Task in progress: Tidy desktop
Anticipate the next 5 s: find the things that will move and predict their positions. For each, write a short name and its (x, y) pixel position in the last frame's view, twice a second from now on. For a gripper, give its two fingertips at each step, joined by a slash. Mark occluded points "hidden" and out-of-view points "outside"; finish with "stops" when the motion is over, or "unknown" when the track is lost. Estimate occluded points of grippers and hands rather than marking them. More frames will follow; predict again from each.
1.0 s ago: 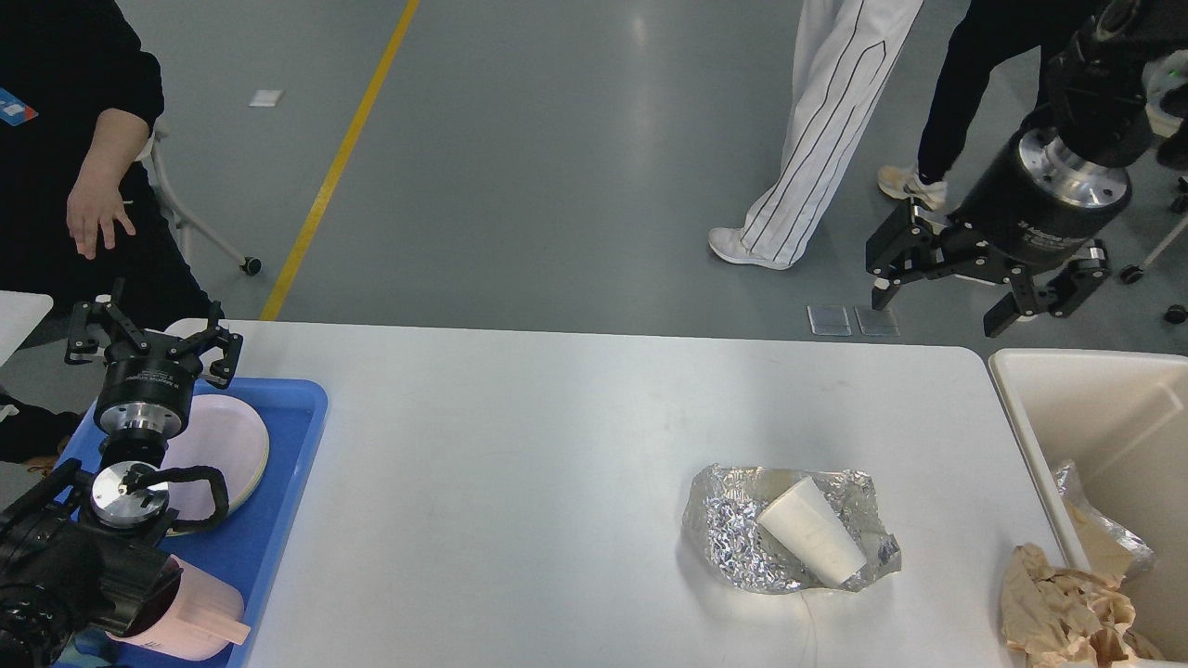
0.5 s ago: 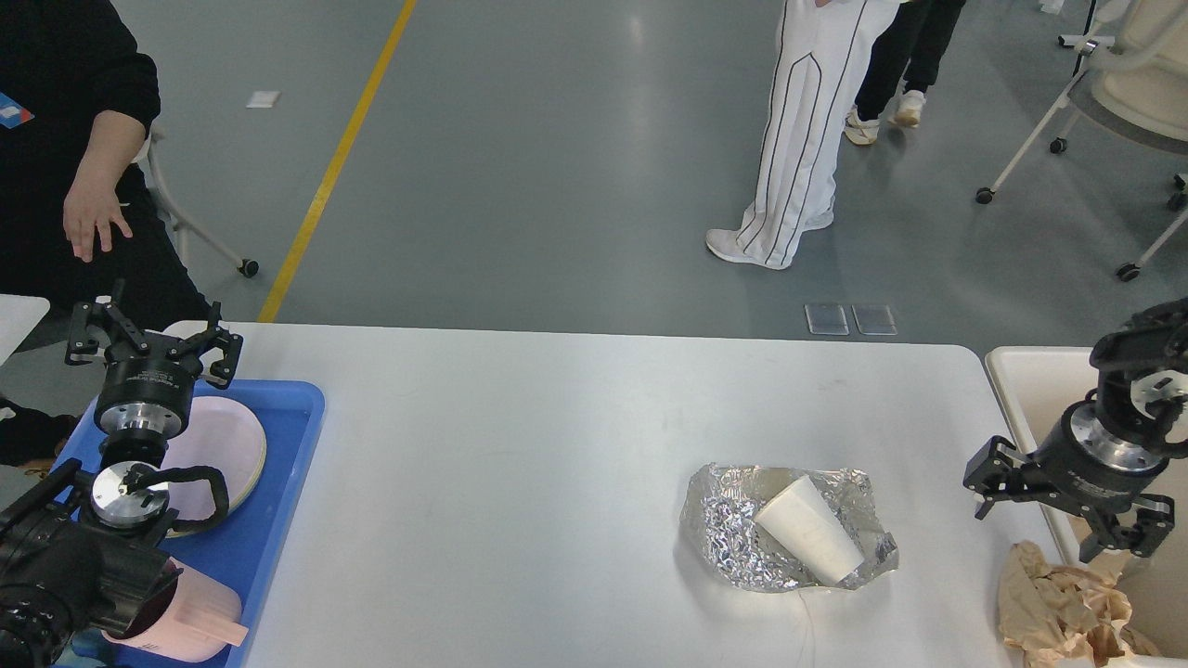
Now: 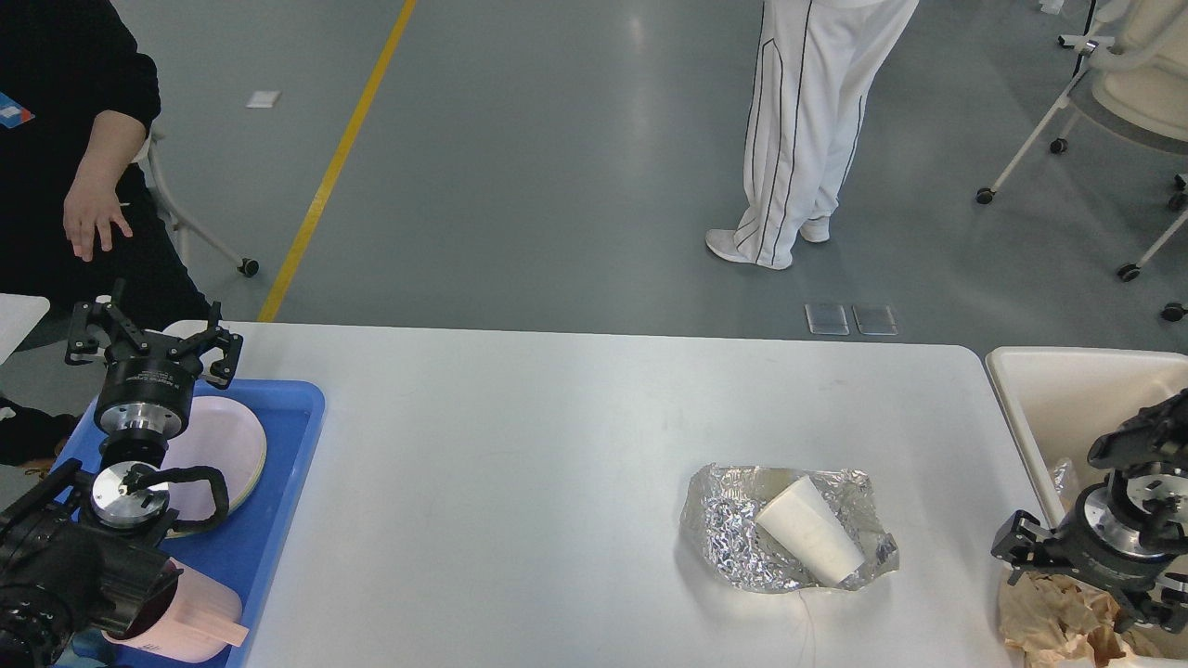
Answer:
crumpled brown paper: (1066, 612) (1058, 612) (1002, 493) (991, 357) (1126, 390) (1132, 482) (1129, 617) (1138, 640) stops
robot's right gripper: (1009, 581)/(1105, 622) (1051, 623)/(1051, 623) (994, 504)/(994, 504) (913, 227)/(913, 227) (1108, 321)/(1108, 321) (1139, 426)/outside (1083, 366)/(1143, 426) (932, 233)/(1000, 286) (816, 208)/(907, 231) (861, 365)/(941, 400) (902, 497)/(980, 538)

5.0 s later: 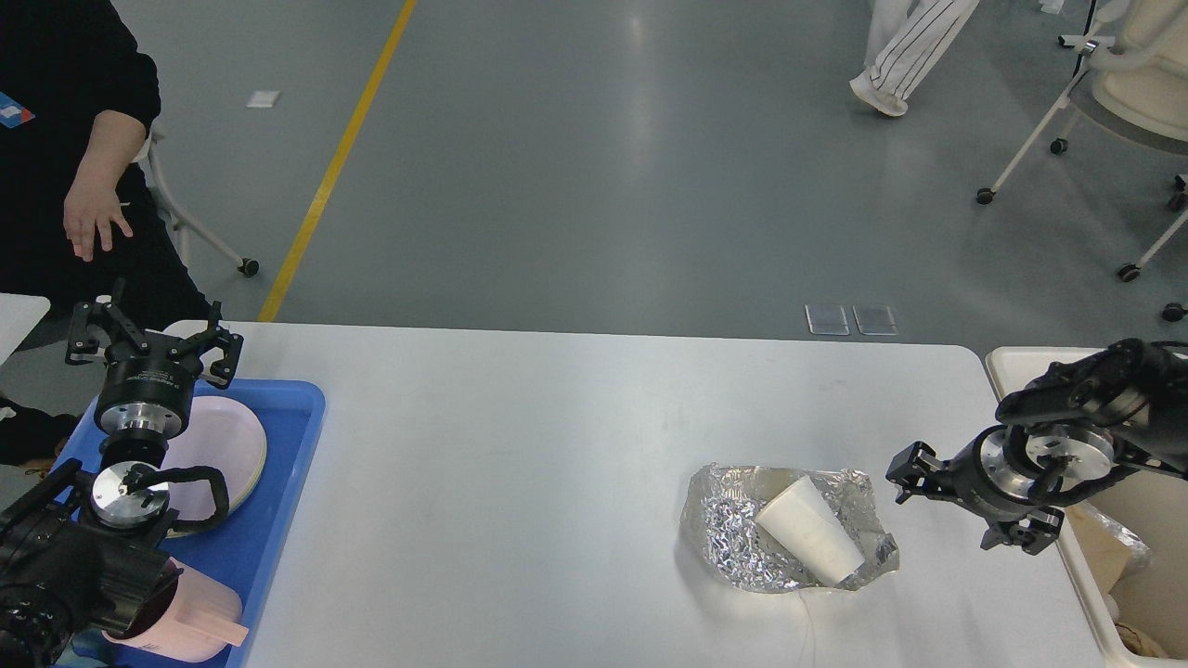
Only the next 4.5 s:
aluminum foil tray: (789, 529) (789, 529) (789, 529) (789, 536) (784, 522) (779, 400) (798, 278) (889, 291) (1066, 399) (1142, 447)
white paper cup: (811, 531) (811, 531) (811, 531) (813, 536) (811, 517) (802, 394) (823, 275) (907, 295) (1077, 405) (1155, 460)
robot's right gripper: (902, 496)/(980, 537) (882, 530)/(959, 568) (867, 547)/(941, 584) (888, 587)/(888, 587) (868, 569)/(868, 569) (878, 423)/(878, 423) (890, 323)/(890, 323) (1008, 322)/(1008, 322) (1170, 476)/(1170, 476) outside

